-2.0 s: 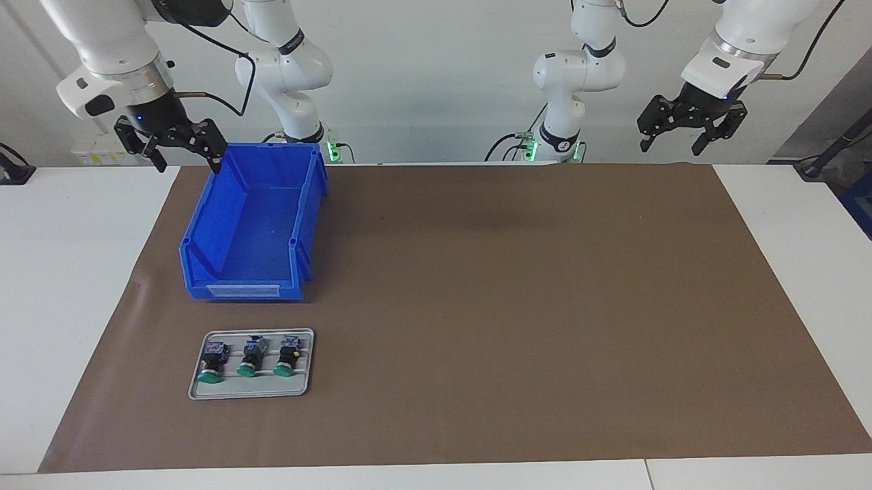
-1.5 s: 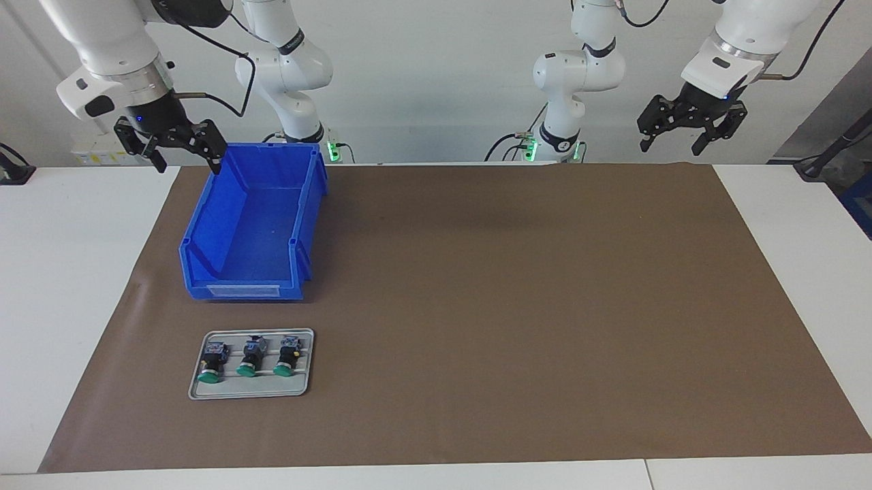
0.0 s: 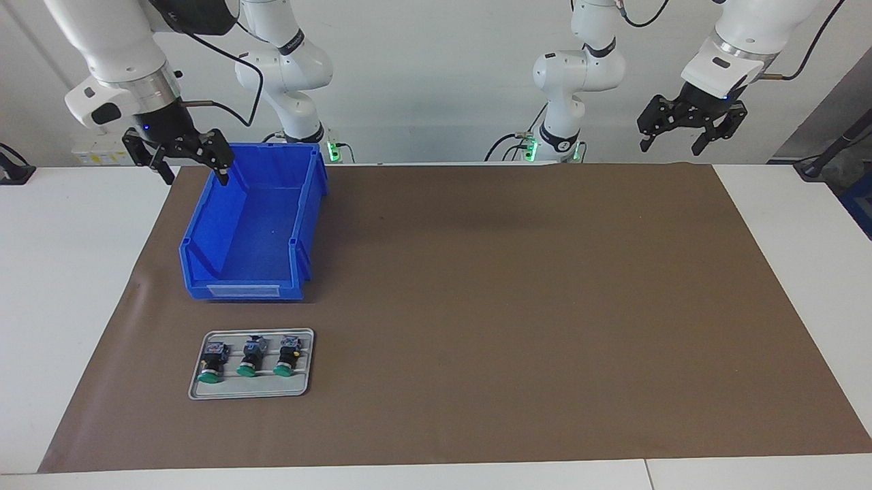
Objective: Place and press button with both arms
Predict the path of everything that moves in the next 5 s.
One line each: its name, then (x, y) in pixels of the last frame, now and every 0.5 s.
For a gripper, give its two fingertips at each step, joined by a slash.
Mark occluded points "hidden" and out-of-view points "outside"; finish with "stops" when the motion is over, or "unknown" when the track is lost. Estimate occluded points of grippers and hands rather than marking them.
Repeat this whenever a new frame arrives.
green push button switch: (251, 357) (251, 357) (251, 357) (251, 357) (251, 357) (251, 357) (249, 357) (247, 354) (273, 344) (346, 318) (419, 291)
robot's right gripper: (172, 181)/(223, 183) (190, 272)/(238, 273) (211, 326)/(255, 326) (226, 343)/(267, 343) (234, 346)/(271, 345) (237, 350)/(270, 349) (246, 352)/(260, 352) (247, 341)/(261, 345) (331, 319)/(340, 329) (432, 279)/(437, 290) (475, 267)/(477, 278)

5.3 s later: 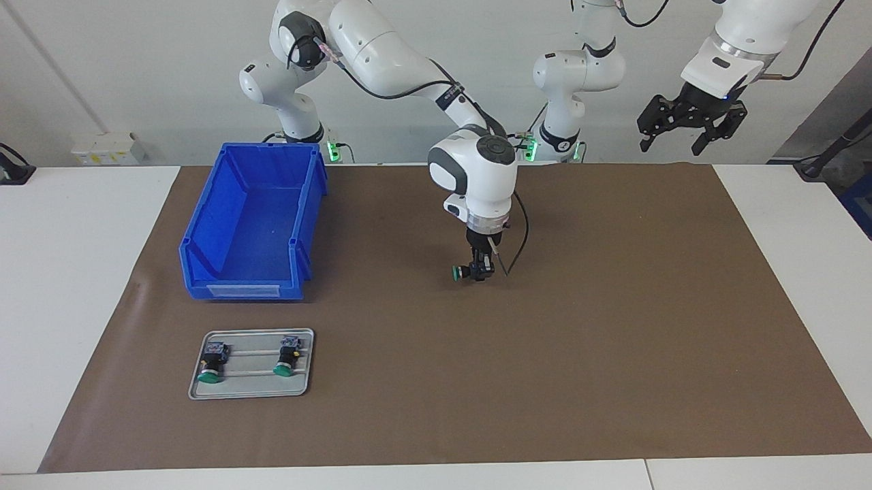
robot's left gripper: (646, 148)/(695, 150) (646, 148)/(695, 150) (647, 149)/(696, 151) (640, 147)/(691, 155) (603, 154)/(652, 171) (549, 169)/(585, 196) (503, 203)/(520, 234) (468, 231)/(480, 261) (451, 253)/(460, 281) (452, 256)/(460, 282) (455, 266)/(459, 279)
robot's right gripper: (477, 270)/(479, 280) (476, 265)/(479, 274) (475, 265)/(478, 275) (476, 256)/(482, 278) (457, 237)/(477, 261) (375, 257)/(407, 277) (268, 244)/(309, 259) (195, 207)/(243, 217) (163, 167)/(213, 173) stops

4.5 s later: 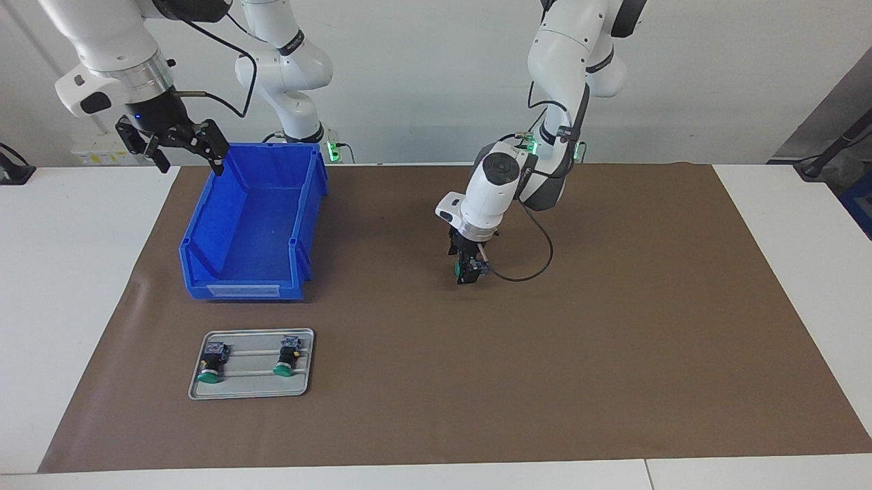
green push button switch: (471, 268) (478, 269) (485, 269) (495, 269) (522, 278) (539, 285) (553, 278) (546, 271) (527, 266) (509, 260) (506, 257)
robot's left gripper: (452, 256)/(460, 282) (455, 266)/(459, 279) (460, 272)/(466, 284) (482, 269)/(489, 282) (509, 278)/(517, 292) (535, 283)/(544, 297) (544, 269)/(554, 283) (538, 260)/(548, 273) (507, 252)/(517, 265) (497, 251)/(507, 264) (497, 250)/(506, 262)

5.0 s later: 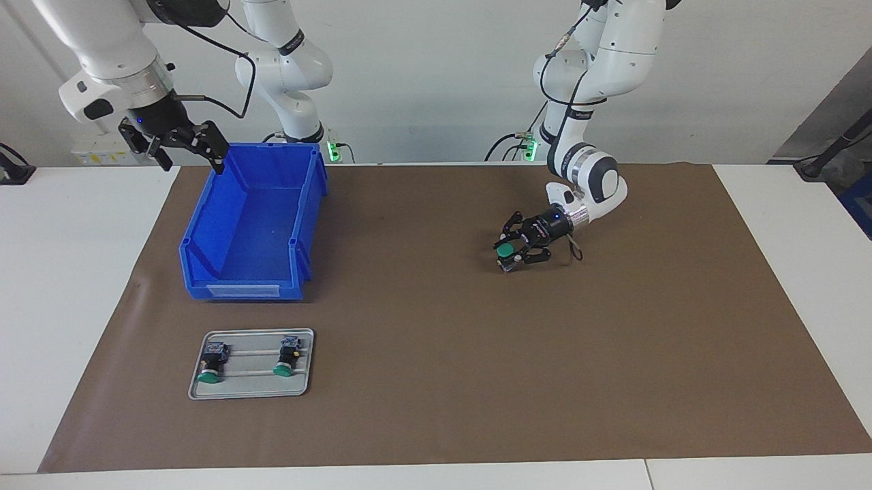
robot's left gripper: (497, 250)/(506, 262) (499, 250)/(508, 262) (499, 249)/(510, 265) (501, 248)/(516, 269) (519, 243)/(534, 266) (541, 239)/(557, 262) (551, 235)/(568, 259) (544, 230)/(565, 256) (528, 234)/(546, 256) (525, 246)/(525, 246) (516, 243)/(516, 244)

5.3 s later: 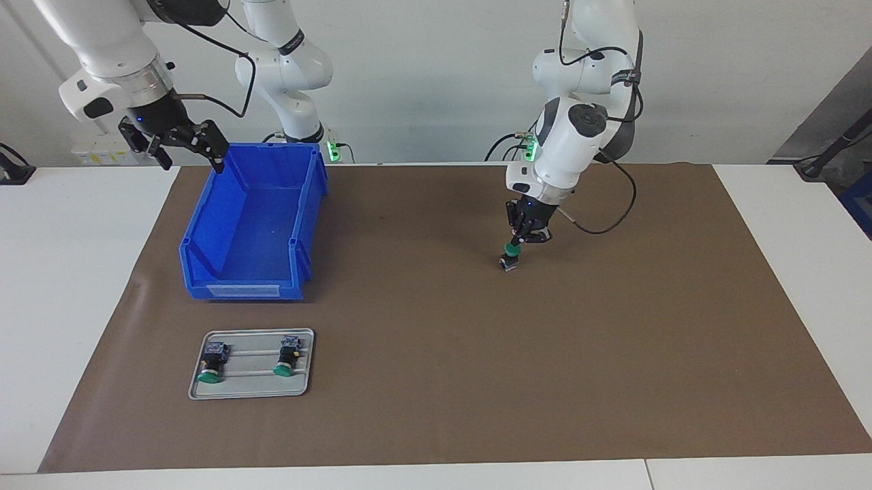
robot's left gripper: (514, 245)/(514, 246) (513, 249)/(514, 250) (513, 249)/(513, 250) (515, 249)/(515, 249) (548, 246)/(548, 247) (603, 229)/(633, 239) (642, 199)/(683, 208) (659, 187)/(709, 197) (665, 169)/(717, 179) (662, 154)/(713, 164) (657, 156)/(707, 163)
robot's right gripper: (170, 166)/(219, 169) (170, 166)/(219, 169) (170, 166)/(219, 169) (168, 166)/(217, 169) (173, 168)/(223, 171) (252, 188)/(301, 189) (370, 223)/(415, 224) (456, 248)/(497, 245) (497, 258)/(534, 251) stops

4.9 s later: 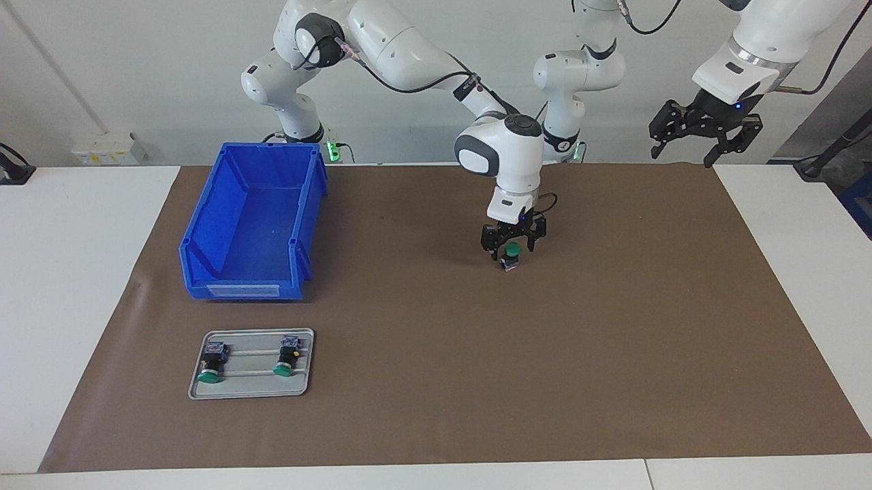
green push button switch: (511, 256) (511, 256) (511, 256) (511, 256) (511, 257) (457, 258) (400, 259) (341, 259) (274, 254) (244, 254) (234, 258)
robot's right gripper: (495, 259)/(529, 251) (497, 260)/(530, 251) (499, 262)/(524, 255) (500, 263)/(522, 256) (504, 262)/(519, 258) (502, 265)/(517, 261) (436, 258)/(456, 256) (317, 265)/(339, 262) (241, 259)/(262, 256) (227, 252)/(246, 249) (230, 271)/(249, 268)

